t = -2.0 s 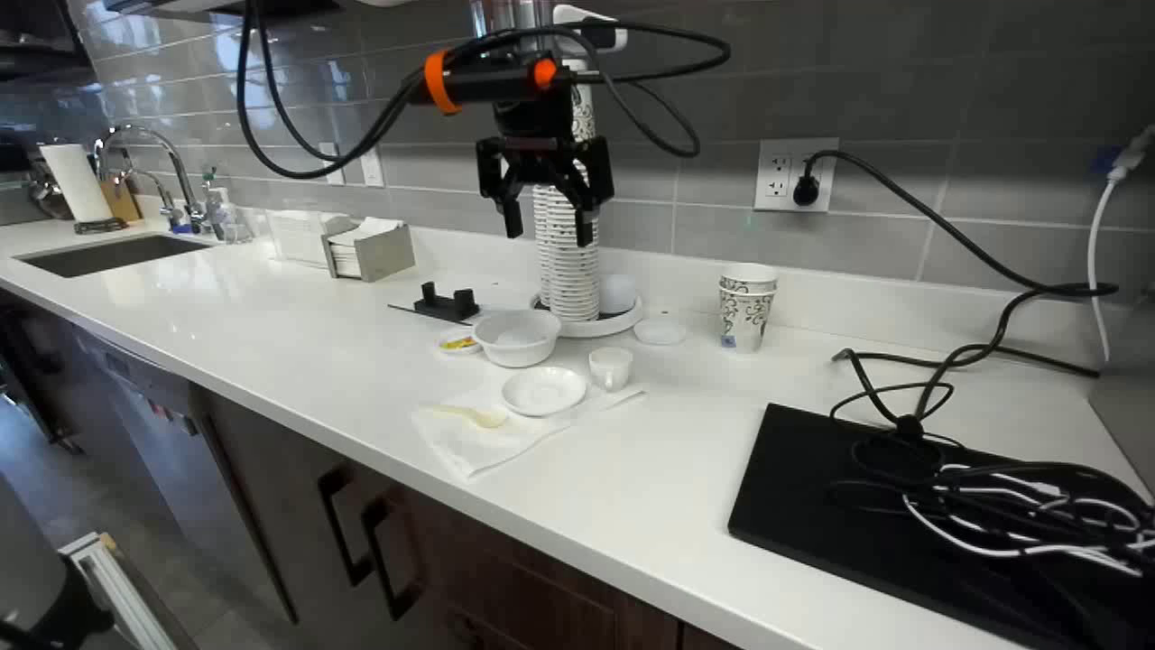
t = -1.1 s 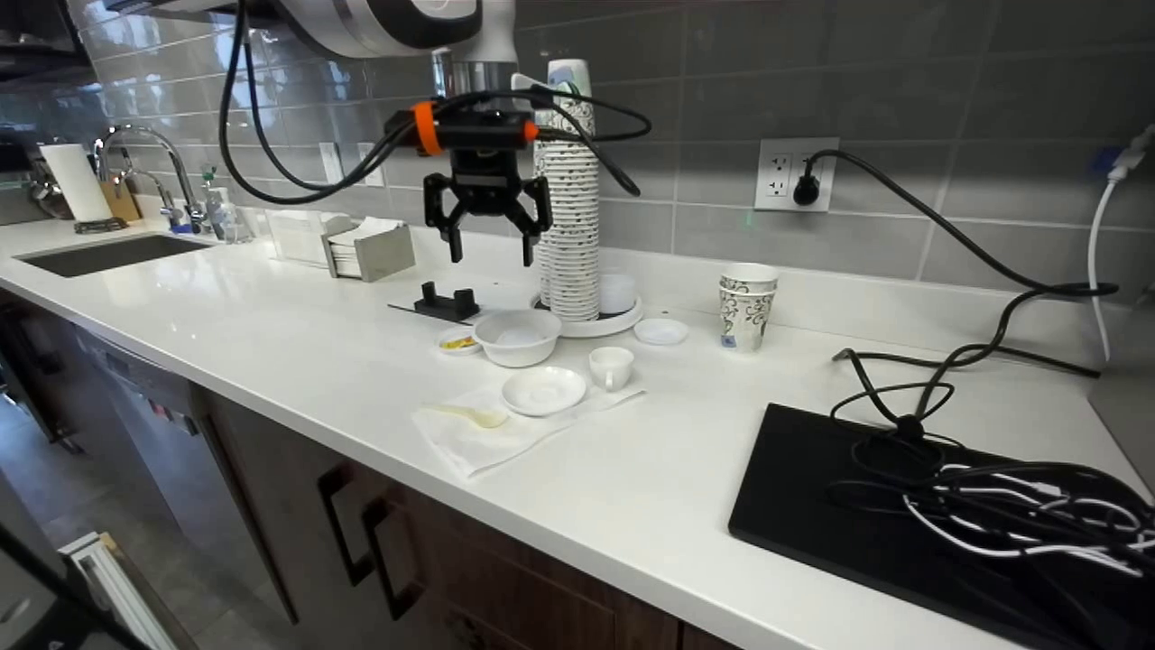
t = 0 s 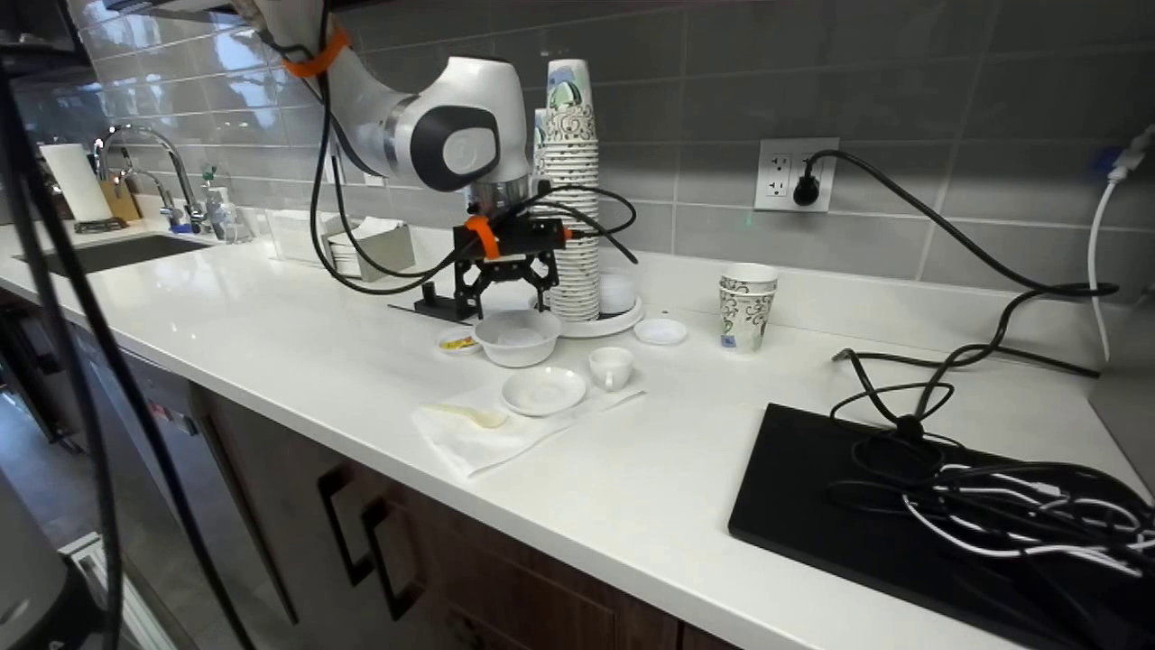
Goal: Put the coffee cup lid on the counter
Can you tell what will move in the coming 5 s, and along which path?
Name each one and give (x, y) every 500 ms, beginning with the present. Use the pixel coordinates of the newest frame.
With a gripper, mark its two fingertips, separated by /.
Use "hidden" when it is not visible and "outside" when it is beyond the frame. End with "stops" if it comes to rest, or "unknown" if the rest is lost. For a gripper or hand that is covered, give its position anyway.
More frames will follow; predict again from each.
gripper: (539, 309)/(484, 316) (540, 323)/(488, 327) (545, 328)/(493, 332) (545, 331)/(494, 334) (546, 336)/(495, 339) (545, 341)/(496, 344) (543, 342)/(499, 346) (544, 341)/(501, 345) (545, 337)/(505, 341) (544, 327)/(503, 331) (541, 316)/(498, 319)

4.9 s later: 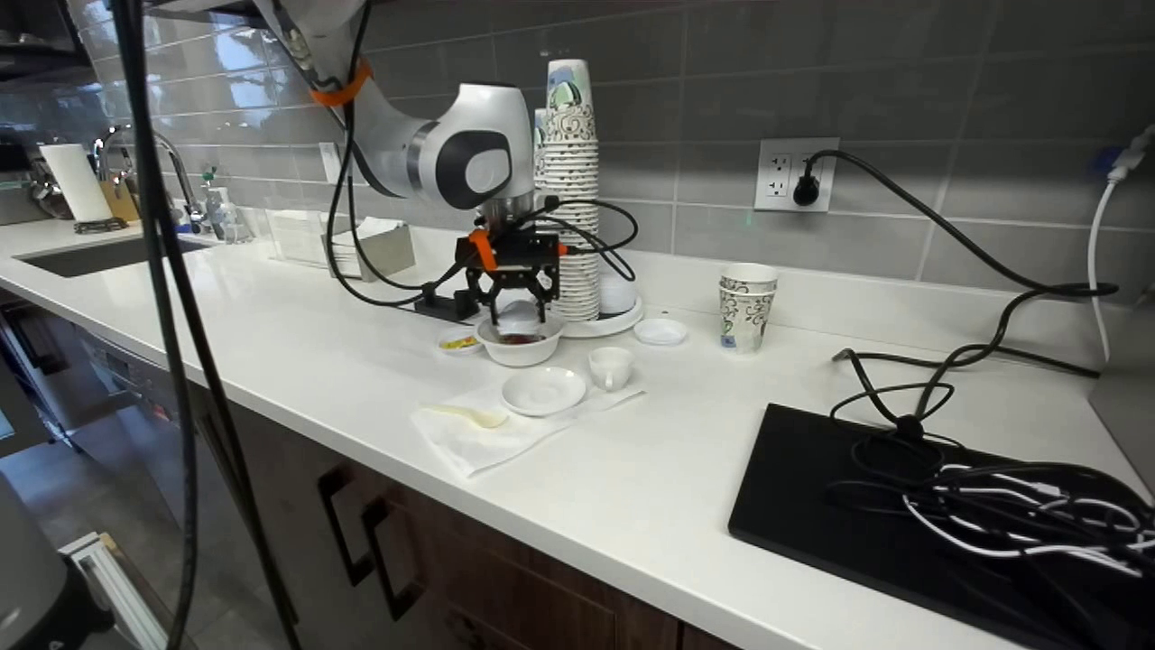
white coffee cup lid: (518, 320) (522, 309) (549, 305) (580, 303) (612, 302) (635, 316) (659, 330) (680, 344) (680, 357) (680, 370) (680, 374)
gripper: (541, 319)/(499, 322) (546, 306)/(501, 308) (565, 299)/(519, 301) (602, 296)/(554, 295) (642, 297)/(590, 294) (677, 300)/(625, 293) (703, 317)/(653, 307) (708, 346)/(660, 333) (707, 368)/(661, 353) (709, 372)/(661, 356) (698, 354)/(645, 338)

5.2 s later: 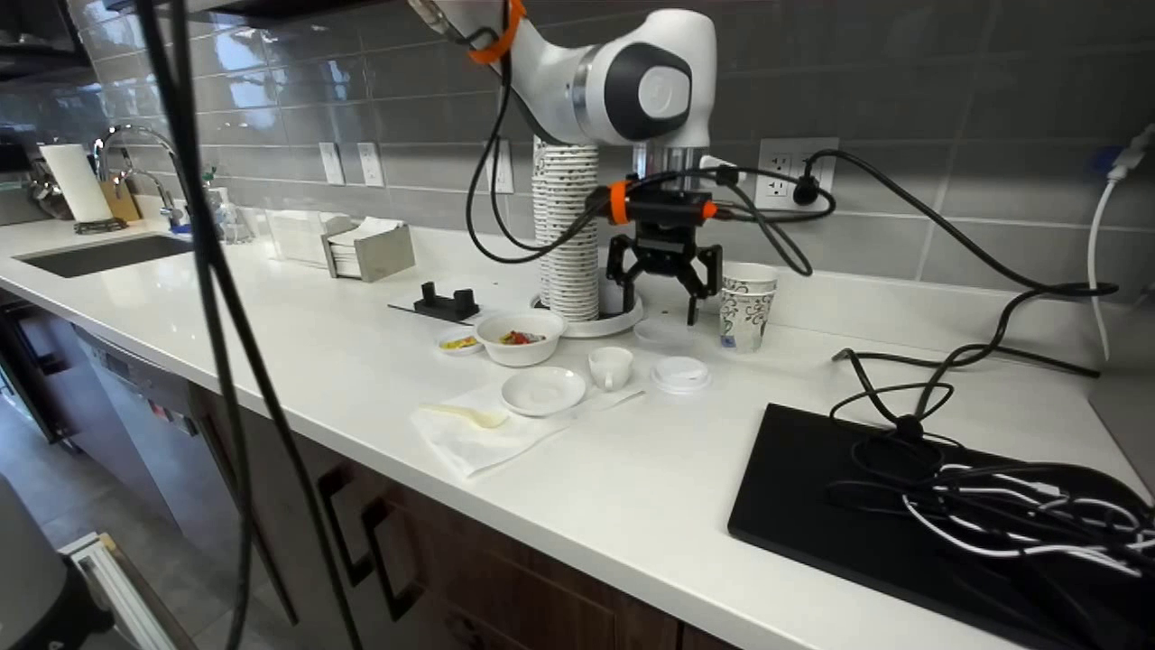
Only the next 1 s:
gripper: (692, 323)/(633, 313) (624, 266)/(563, 269) (581, 214)/(527, 221)

